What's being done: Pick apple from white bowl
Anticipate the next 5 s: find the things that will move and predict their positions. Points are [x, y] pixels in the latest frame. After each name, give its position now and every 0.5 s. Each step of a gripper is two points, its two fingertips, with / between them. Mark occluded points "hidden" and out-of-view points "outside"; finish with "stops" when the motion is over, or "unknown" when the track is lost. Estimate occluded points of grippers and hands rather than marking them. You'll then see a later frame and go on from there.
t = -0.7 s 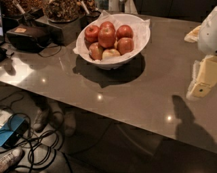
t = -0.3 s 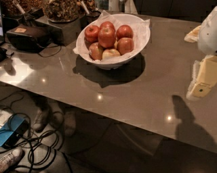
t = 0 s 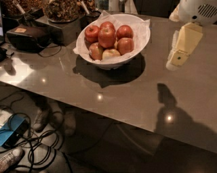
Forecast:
robot gripper with yellow fingers: [171, 68]/[170, 18] [159, 61]/[162, 14] [149, 54]/[156, 10] [141, 47]/[151, 6] [128, 43]/[139, 6] [118, 41]/[127, 7] [117, 40]/[127, 8] [113, 39]/[123, 9] [110, 38]/[119, 10] [106, 39]/[114, 12] [105, 40]/[113, 13]

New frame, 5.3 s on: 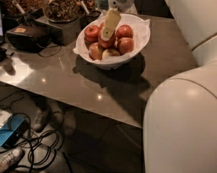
red apple: [107, 37] [107, 37] [107, 37] [107, 37] [107, 37] [107, 37] [107, 37] [107, 37] [107, 37] [108, 33] [106, 28]
robot gripper with yellow fingers: [105, 39]/[113, 14] [105, 40]/[113, 15] [105, 41]/[112, 16] [104, 42]/[111, 18] [104, 44]/[111, 21] [104, 46]/[111, 23] [105, 47]/[111, 25] [105, 46]/[110, 28] [105, 46]/[110, 29] [106, 42]/[111, 24] [104, 38]/[110, 19]

